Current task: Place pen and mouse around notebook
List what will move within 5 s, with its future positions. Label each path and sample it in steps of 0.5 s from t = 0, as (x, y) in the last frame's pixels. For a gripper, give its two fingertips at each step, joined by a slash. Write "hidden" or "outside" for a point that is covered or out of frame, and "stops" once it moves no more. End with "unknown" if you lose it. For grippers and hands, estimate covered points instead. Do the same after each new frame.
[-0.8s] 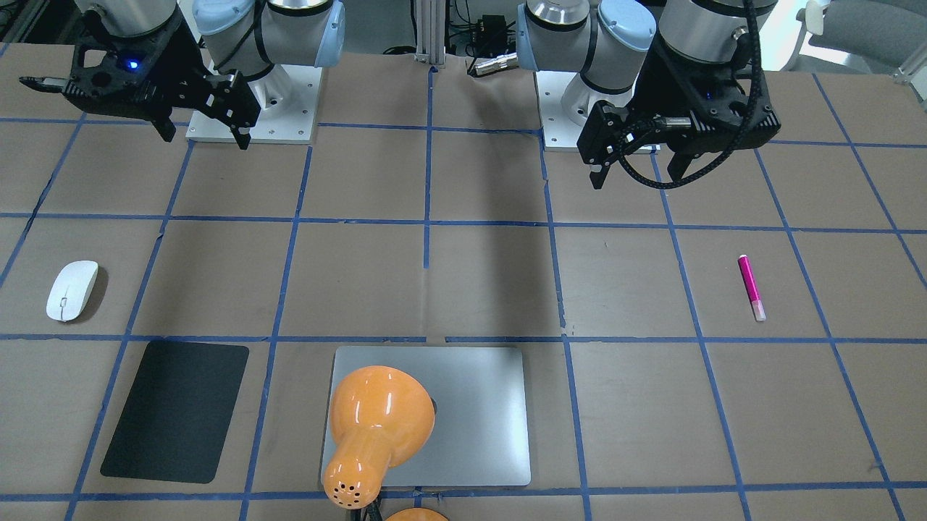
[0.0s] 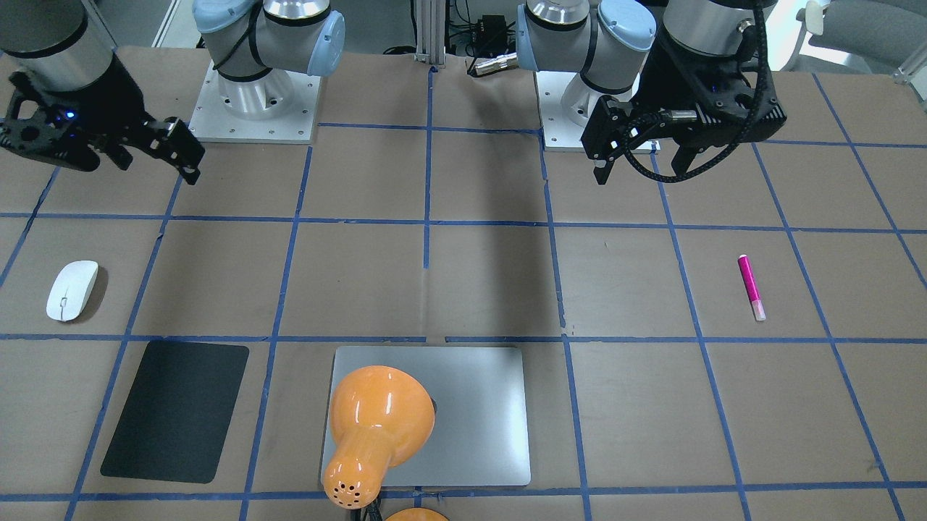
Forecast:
pink pen: (752, 288) (752, 288) (752, 288) (752, 288) (752, 288) (752, 288) (752, 288) (752, 288) (752, 288) (749, 290) (712, 293)
robot's left gripper: (673, 173)/(602, 179) (679, 167)/(609, 174) (752, 179)/(683, 182) (829, 208)/(769, 205) (809, 248)/(759, 243) (774, 270)/(729, 266) (777, 283)/(732, 280) (768, 287)/(731, 285) (757, 290)/(737, 288) (758, 290)/(746, 290) (734, 294)/(722, 297)
robot's right gripper: (202, 182)/(139, 168) (129, 234)/(70, 220) (81, 258)/(22, 250) (68, 274)/(11, 270) (70, 287)/(14, 284) (70, 298)/(15, 295) (74, 303)/(20, 300) (84, 300)/(31, 298) (91, 295)/(40, 294) stops

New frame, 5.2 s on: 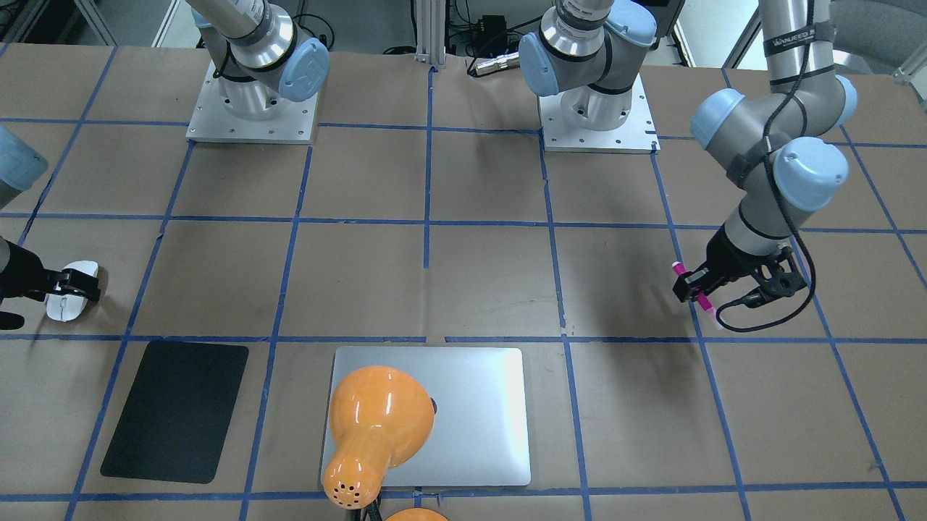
white computer mouse: (72, 291) (64, 288) (57, 286) (53, 290) (60, 316) (102, 368) (133, 400) (149, 409) (166, 418) (174, 423) (174, 423)
pink pen: (697, 294) (599, 285) (502, 277) (430, 272) stops
robot's left gripper: (697, 295)/(687, 300) (559, 288)/(552, 297) (461, 278)/(458, 289) (428, 269)/(426, 280) (441, 253)/(422, 288) (500, 221)/(448, 243) (580, 173)/(515, 171) (616, 154)/(546, 144) (618, 146)/(547, 134) stops
robot's right gripper: (95, 293)/(44, 292) (93, 293)/(48, 292) (87, 291)/(55, 290) (68, 289)/(33, 288) (78, 317)/(40, 315) (115, 378)/(77, 374) (162, 410)/(126, 405) (188, 415)/(154, 412) (190, 426)/(149, 426) (181, 407)/(120, 406) (188, 272)/(121, 266)

